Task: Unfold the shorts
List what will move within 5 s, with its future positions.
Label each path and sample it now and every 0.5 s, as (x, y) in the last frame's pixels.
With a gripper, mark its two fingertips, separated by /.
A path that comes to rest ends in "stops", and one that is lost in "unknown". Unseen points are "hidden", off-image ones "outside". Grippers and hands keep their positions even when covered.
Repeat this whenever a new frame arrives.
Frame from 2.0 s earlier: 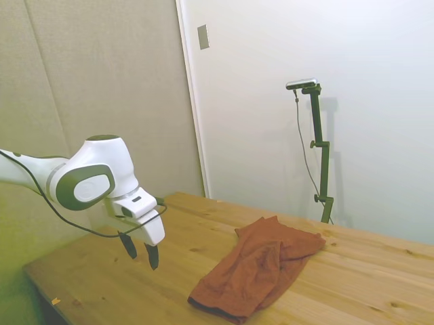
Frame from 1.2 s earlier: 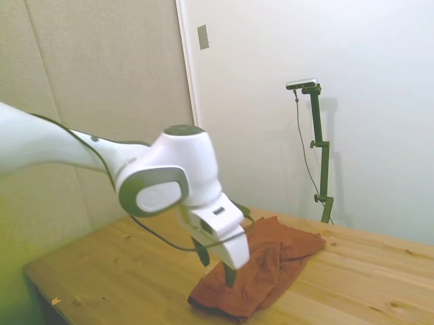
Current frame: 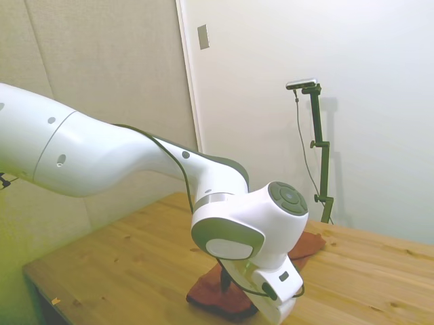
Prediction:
rust-orange shorts: (256, 266) (254, 266) (253, 266) (251, 265) (245, 264) (241, 264) stops
gripper: (244, 317)/(225, 291) (239, 311)/(228, 297) (234, 299)/(233, 298) (200, 260)/(200, 260) (180, 249)/(180, 249) (165, 248)/(165, 248) (168, 251)/(160, 247) (226, 231)/(212, 223) (258, 238)/(245, 225) (294, 248)/(282, 233) (294, 255)/(281, 240)

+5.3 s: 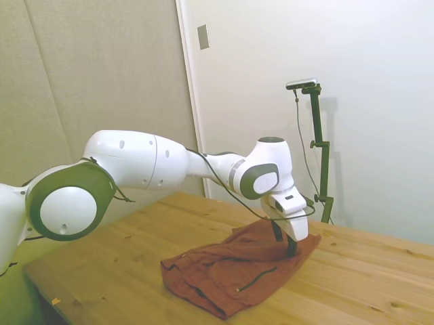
gripper: (293, 256)/(281, 243) (293, 258)/(287, 251) (289, 251)/(289, 250) (254, 214)/(254, 214) (234, 197)/(234, 197) (227, 196)/(227, 196) (217, 198)/(217, 198) (219, 199)/(215, 196) (223, 196)/(214, 191) (214, 200)/(201, 195) (196, 218)/(181, 212)

